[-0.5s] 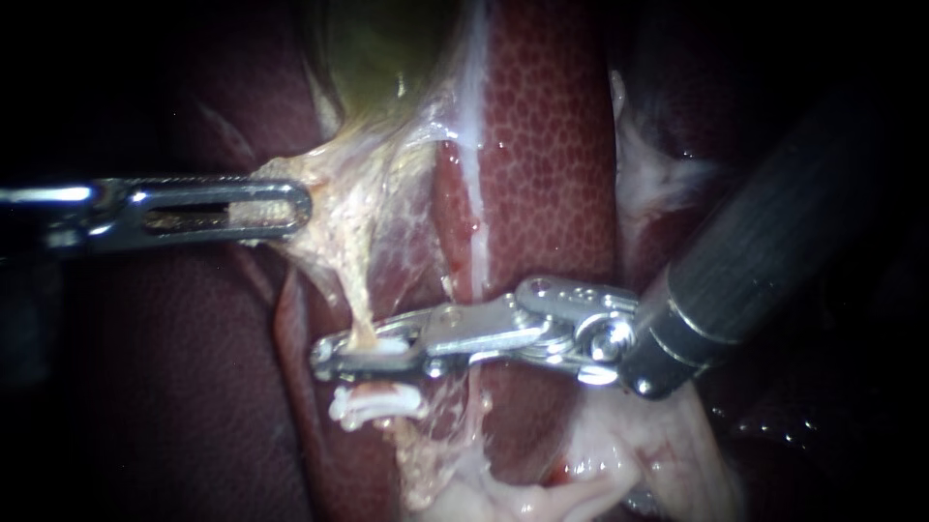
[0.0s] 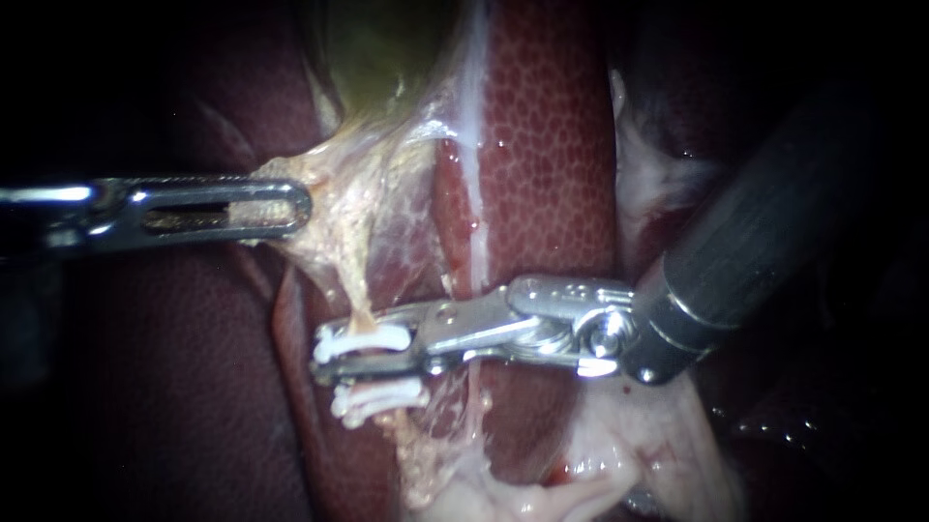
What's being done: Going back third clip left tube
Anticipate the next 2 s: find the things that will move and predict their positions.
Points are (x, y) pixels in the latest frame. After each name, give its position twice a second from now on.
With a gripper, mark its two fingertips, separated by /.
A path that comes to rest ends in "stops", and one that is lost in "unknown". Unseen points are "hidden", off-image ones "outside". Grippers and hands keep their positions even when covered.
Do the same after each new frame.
white surgical clip: (363, 341) (359, 320) (357, 332) stops
right gripper: (319, 332)/(316, 374) (350, 286)/(337, 371) (427, 274)/(424, 359) (507, 266)/(511, 358) (547, 249)/(553, 345)

